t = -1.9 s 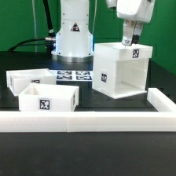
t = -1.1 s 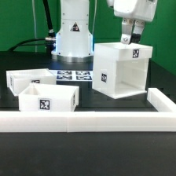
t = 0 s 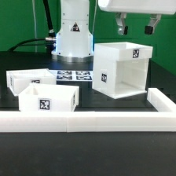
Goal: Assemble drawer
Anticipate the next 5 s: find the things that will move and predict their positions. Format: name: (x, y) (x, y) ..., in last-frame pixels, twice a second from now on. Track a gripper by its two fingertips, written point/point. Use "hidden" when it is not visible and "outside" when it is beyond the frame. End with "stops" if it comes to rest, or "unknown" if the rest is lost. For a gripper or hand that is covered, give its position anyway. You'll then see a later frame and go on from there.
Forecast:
white drawer housing: (122, 69) (122, 69) (122, 69) (122, 69) (120, 69) (119, 69) (117, 70) (113, 74) (109, 78) (114, 81) (118, 83)
gripper: (126, 33)/(147, 33) (127, 35)/(148, 34) (133, 41)/(152, 39) (131, 50)/(149, 48) (136, 50)/(142, 50) (139, 50)/(140, 50) (136, 50)/(137, 50) (135, 54)/(137, 54) (132, 56)/(133, 56) (134, 57)/(136, 57) (143, 61)/(145, 61)

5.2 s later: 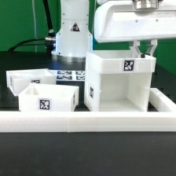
white drawer housing: (119, 84) (122, 83) (126, 82) (123, 80) (123, 80) (126, 79) (131, 77) (133, 78) (135, 81) (136, 84) (137, 85)
gripper: (144, 62)/(146, 62) (147, 61)/(148, 61) (155, 63)/(157, 63) (151, 62)/(153, 62) (147, 59)/(150, 59) (142, 57)/(144, 56) (141, 54)/(143, 54) (140, 56)/(141, 55) (148, 59)/(149, 58) (148, 62)/(152, 59) (143, 57)/(158, 47)

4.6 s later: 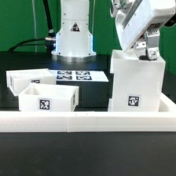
gripper: (147, 63)/(154, 58) (140, 50)/(158, 38) (115, 32)/(139, 16) (84, 33)/(119, 24) (71, 33)/(107, 29) (53, 48)/(86, 42) (54, 47)/(88, 42) (43, 56)/(76, 52) (48, 57)/(79, 54) (53, 78)/(83, 77) (52, 82)/(81, 81)

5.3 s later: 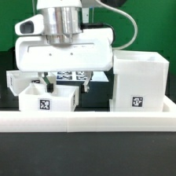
white drawer housing: (139, 86) (139, 85) (139, 84) (140, 85) (141, 86) (141, 86) (142, 86) stops
white drawer with knob: (48, 100) (48, 100) (45, 100) (37, 99) (32, 99) (29, 98) (29, 98) (29, 98) (29, 98) (25, 97) (23, 90)
gripper: (51, 91)/(81, 91) (50, 96)/(80, 96) (45, 94)/(75, 94) (59, 94)/(61, 94) (55, 92)/(57, 92) (52, 95)/(54, 95) (42, 97)/(66, 98) (36, 99)/(65, 101) (42, 100)/(59, 101) (50, 99)/(51, 99) (48, 94)/(50, 94)

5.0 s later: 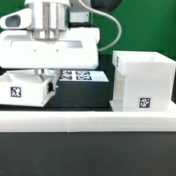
white drawer with knob: (23, 90) (20, 78) (25, 79) (30, 84) (39, 86) (53, 88) (57, 90) (43, 90) (58, 96) (56, 96) (68, 98)
gripper: (48, 94)/(50, 94) (44, 78)/(46, 78) (47, 79)/(49, 79) (45, 81)/(46, 81) (50, 82)/(51, 82) (49, 83)/(49, 83) (52, 85)/(52, 84) (39, 84)/(39, 84) (54, 88)/(54, 88) (54, 89)/(54, 88) (75, 91)/(75, 91)

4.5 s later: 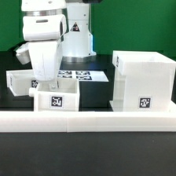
white drawer with knob: (56, 96) (68, 98) (79, 99) (90, 101) (95, 101) (97, 102) (96, 102) (98, 102) (96, 101) (92, 101) (88, 101)
gripper: (54, 89)/(54, 88) (75, 91)/(75, 91) (75, 93)/(75, 93) (82, 94)/(82, 93) (86, 94)/(86, 93) (88, 95)/(88, 94) (87, 95)/(87, 95) (89, 94)/(89, 94) (87, 93)/(87, 93) (85, 94)/(85, 93) (80, 94)/(80, 94)

